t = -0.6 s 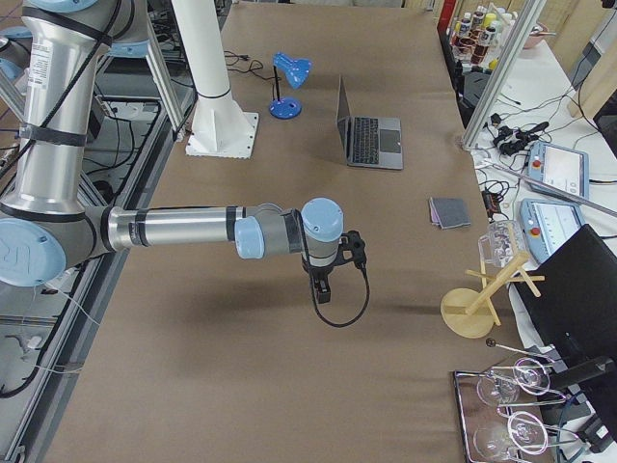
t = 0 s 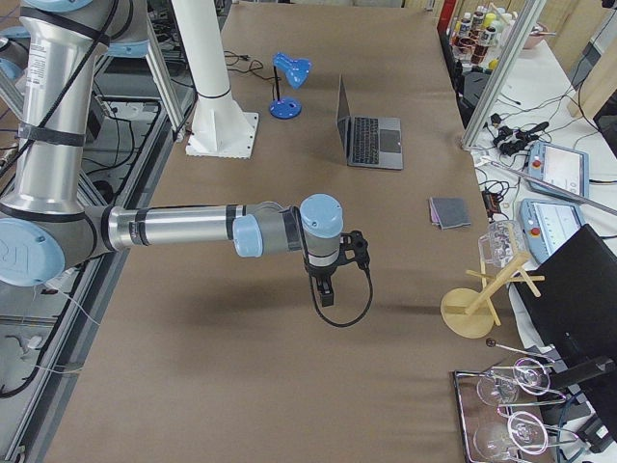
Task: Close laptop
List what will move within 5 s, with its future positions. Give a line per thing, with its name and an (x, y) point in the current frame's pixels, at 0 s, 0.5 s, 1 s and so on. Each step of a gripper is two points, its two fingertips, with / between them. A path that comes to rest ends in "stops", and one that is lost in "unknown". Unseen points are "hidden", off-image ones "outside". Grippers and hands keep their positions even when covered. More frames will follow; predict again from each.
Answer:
left gripper: (328, 306)/(328, 304) (325, 306)/(325, 304) (322, 306)/(322, 304) (323, 290)/(323, 288) (326, 257)/(326, 256) (325, 205)/(325, 203) (323, 155)/(323, 153) (320, 145)/(320, 143) (317, 136)/(317, 134) (322, 129)/(322, 127) (331, 124)/(331, 122)
right gripper: outside outside outside outside outside outside (339, 54)/(339, 52) (334, 63)/(334, 61) (330, 73)/(330, 71) (333, 76)/(333, 74) (341, 75)/(341, 73)

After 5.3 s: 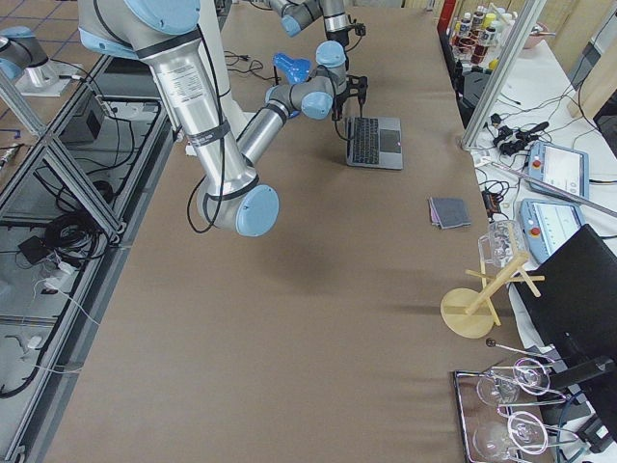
left gripper: (336, 121)/(336, 119) (352, 122)/(352, 120) (368, 123)/(368, 121) (383, 126)/(383, 124) (391, 138)/(391, 137) (391, 153)/(391, 151) (392, 167)/(392, 165) (380, 206)/(380, 204) (349, 283)/(349, 281) (345, 294)/(345, 292) (340, 305)/(340, 303)
right gripper: (345, 74)/(345, 72) (356, 80)/(356, 78) (367, 85)/(367, 83) (377, 93)/(377, 91) (386, 105)/(386, 103) (377, 82)/(377, 80) (369, 58)/(369, 56) (363, 42)/(363, 41) outside outside outside

